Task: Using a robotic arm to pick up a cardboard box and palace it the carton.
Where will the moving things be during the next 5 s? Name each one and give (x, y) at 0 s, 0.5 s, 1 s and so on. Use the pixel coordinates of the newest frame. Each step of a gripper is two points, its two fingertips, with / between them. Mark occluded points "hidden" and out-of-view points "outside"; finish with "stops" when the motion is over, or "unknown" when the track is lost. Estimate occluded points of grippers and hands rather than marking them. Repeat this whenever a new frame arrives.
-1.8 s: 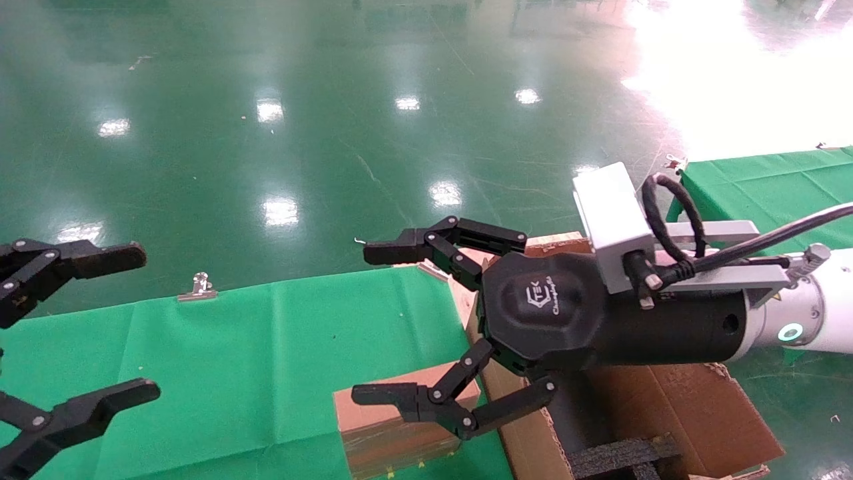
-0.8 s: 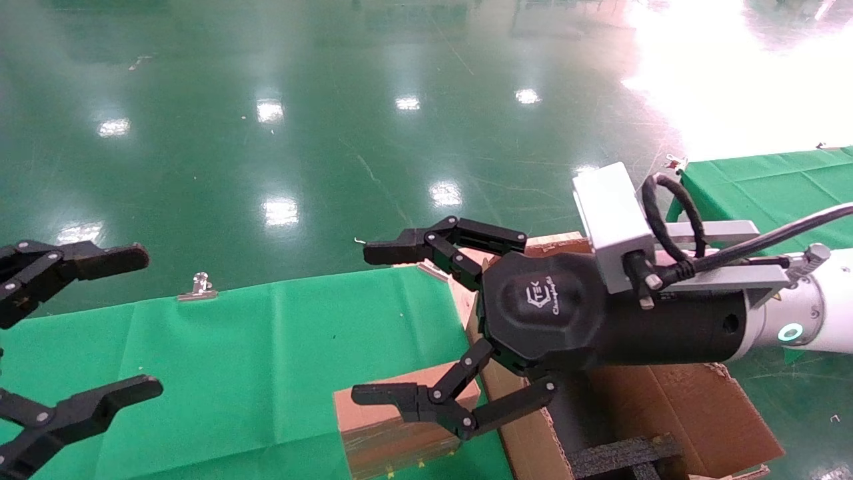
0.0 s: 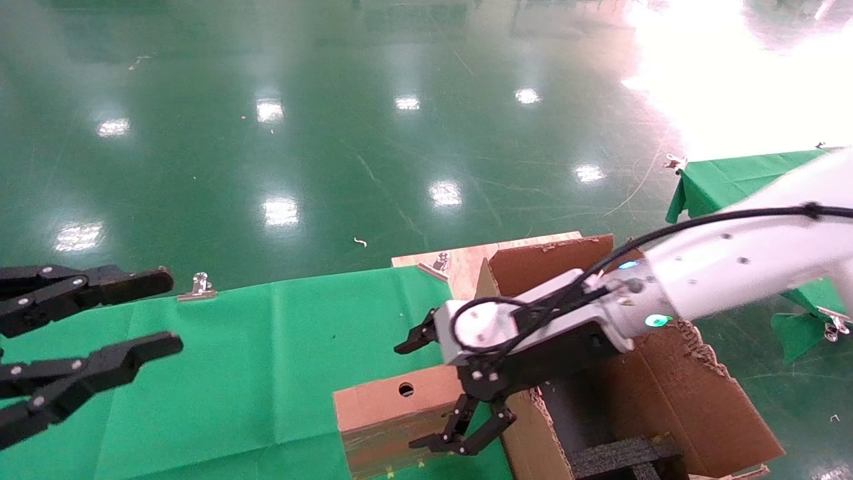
small brown cardboard box: (405, 420) (405, 420) (405, 420) (405, 420) (406, 424) (417, 360) (431, 277) (506, 237) (625, 268) (648, 292) (654, 310)
robot's left gripper: (70, 363)/(61, 295) (76, 336)/(73, 316) (75, 330)/(74, 321) (75, 344)/(70, 309) (64, 374)/(55, 289) (48, 398)/(37, 277) stops
robot's right gripper: (410, 443)/(394, 368) (425, 440)/(400, 376) (434, 437)/(405, 378) (432, 435)/(405, 382) (423, 428)/(406, 393) (416, 380)/(408, 361) (428, 256)/(422, 237) (520, 221)/(516, 202) (650, 267)/(647, 249) (662, 280)/(660, 263) (663, 286)/(669, 273)

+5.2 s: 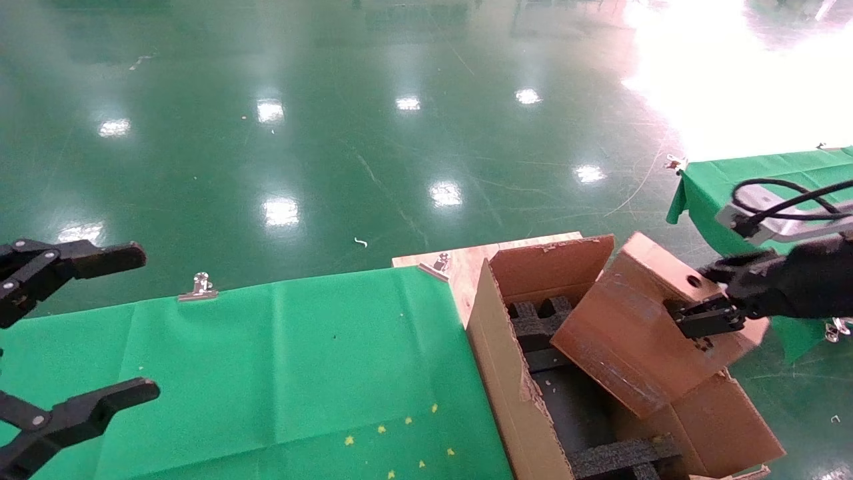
small brown cardboard box: (660, 324) (686, 348) (681, 336) (676, 337) (665, 344) (673, 332) (660, 338) (650, 349) (643, 363) (639, 378) (636, 387)
robot's right gripper: (670, 305)/(678, 295) (690, 320)/(701, 316) (686, 308)/(696, 305) (677, 314)/(688, 310) (672, 318)/(682, 314) (679, 305)/(689, 301) (663, 309)/(673, 305) (651, 325)/(661, 322) (641, 352)/(650, 348) (634, 379)/(643, 376) (630, 382)/(640, 379)

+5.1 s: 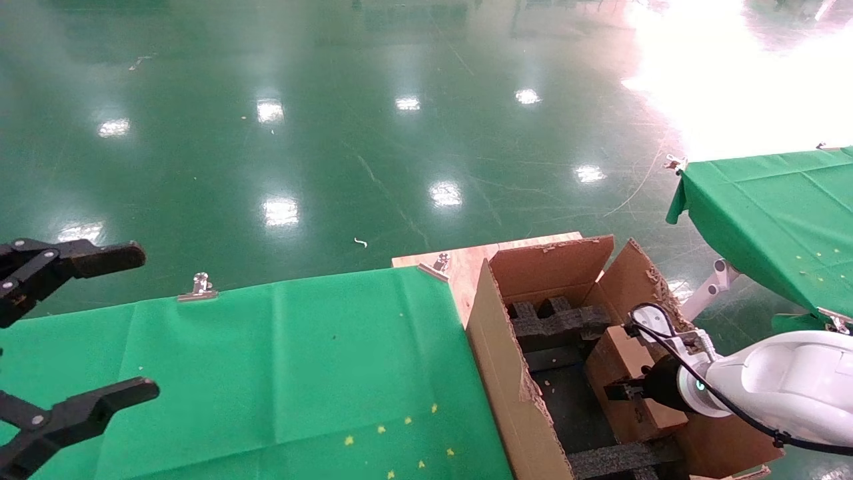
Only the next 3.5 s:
small brown cardboard box: (636, 387) (626, 389) (609, 393) stops
robot's right gripper: (630, 382)/(640, 379) (626, 371)/(647, 364) (592, 298)/(631, 289) (525, 206)/(570, 201) (502, 226)/(545, 218) (452, 279)/(491, 261) (397, 325)/(428, 288) (355, 364)/(372, 288)

